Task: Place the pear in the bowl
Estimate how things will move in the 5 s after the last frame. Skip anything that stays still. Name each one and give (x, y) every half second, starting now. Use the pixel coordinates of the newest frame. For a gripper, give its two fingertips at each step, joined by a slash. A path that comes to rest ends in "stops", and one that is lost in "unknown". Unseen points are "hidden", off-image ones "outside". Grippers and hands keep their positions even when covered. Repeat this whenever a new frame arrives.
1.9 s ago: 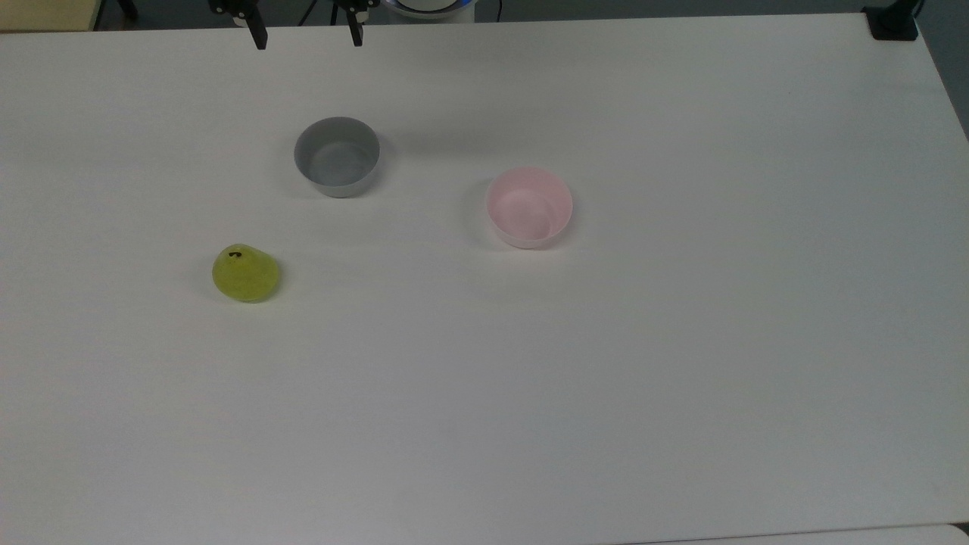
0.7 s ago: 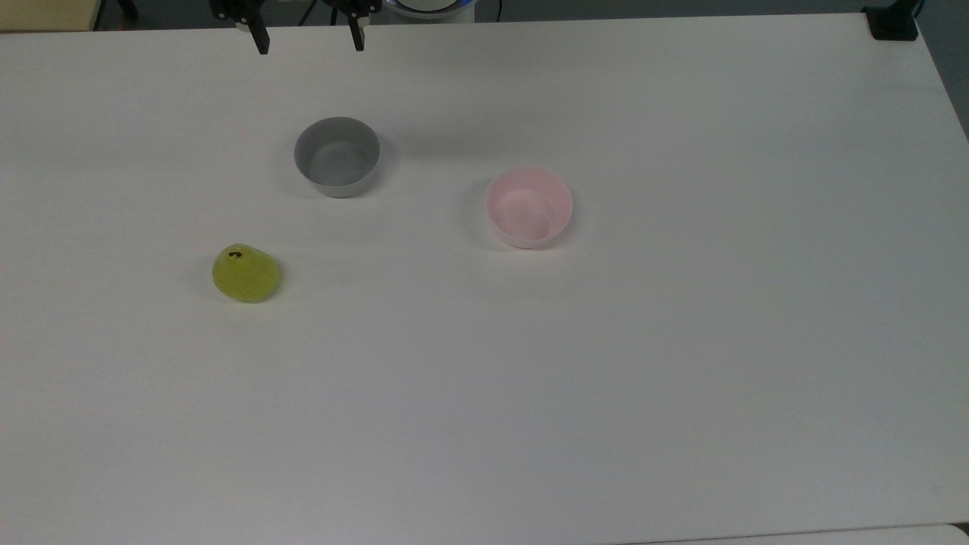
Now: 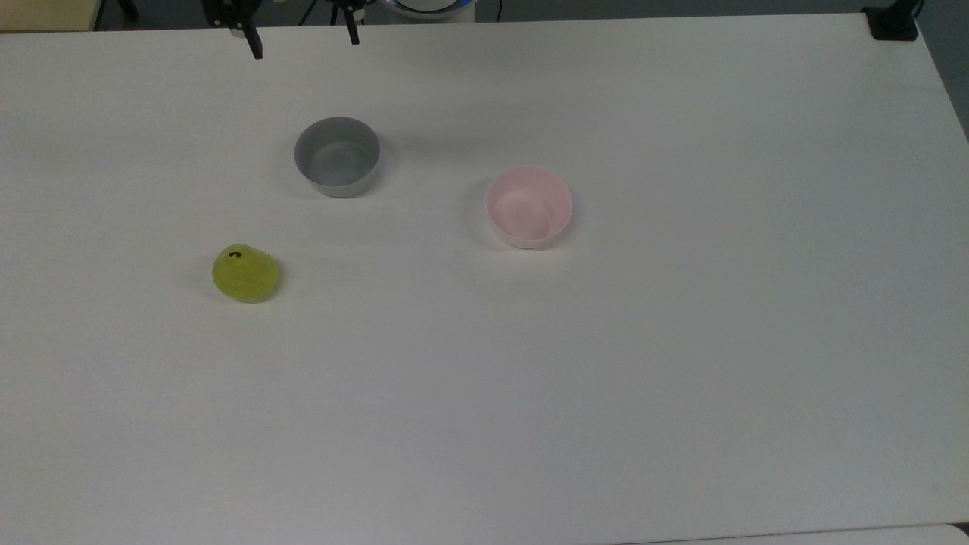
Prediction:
green pear: (247, 274) (247, 274) (247, 274) (247, 274) (247, 274) (247, 274) (245, 275) (239, 277) (237, 279) (236, 277) (236, 250)
gripper: (263, 54)/(350, 42) (219, 69)/(304, 52) (176, 112)/(260, 96) (174, 157)/(255, 143) (184, 209)/(261, 195) (187, 237)/(261, 223) (194, 264)/(266, 251) (209, 276)/(258, 266) (210, 275)/(256, 266) (212, 266)/(247, 259) (209, 241)/(245, 234)

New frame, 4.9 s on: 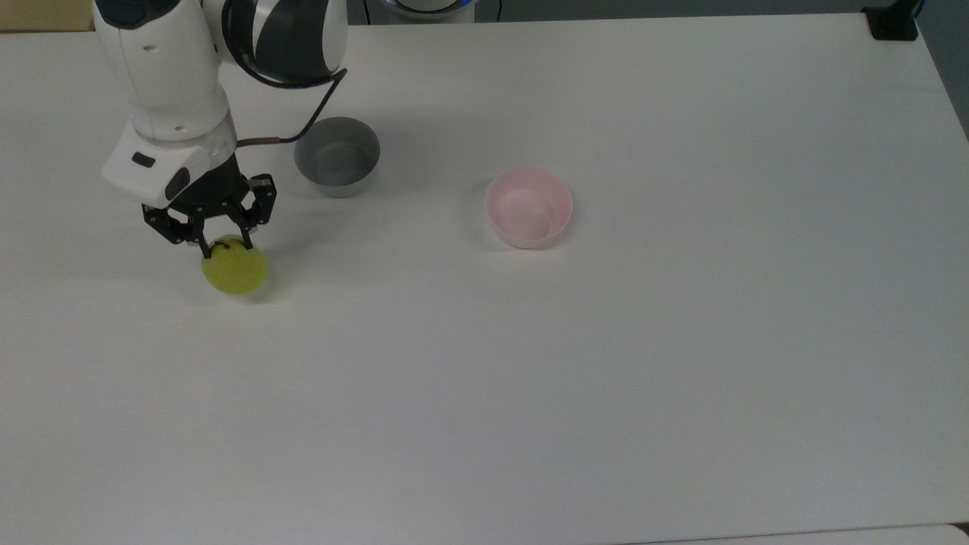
green pear: (235, 265) (241, 192) (308, 141) (395, 132) (469, 145) (515, 172) (535, 197) (540, 211) stops
gripper: (210, 253)/(246, 246) (211, 182)/(249, 174) (277, 118)/(317, 111) (371, 113)/(411, 107) (444, 133)/(482, 127) (507, 165)/(542, 158) (523, 197)/(556, 189) (528, 209)/(559, 202) (507, 207)/(573, 194) (452, 166)/(526, 157) (355, 96)/(436, 96)

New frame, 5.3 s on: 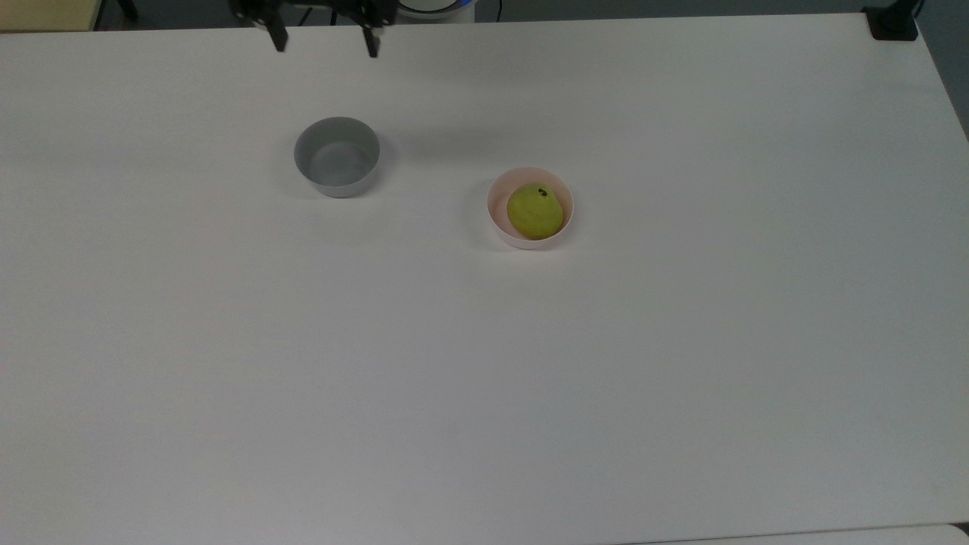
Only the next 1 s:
gripper: (287, 47)/(369, 53) (218, 37)/(305, 35) (218, 42)/(306, 38)

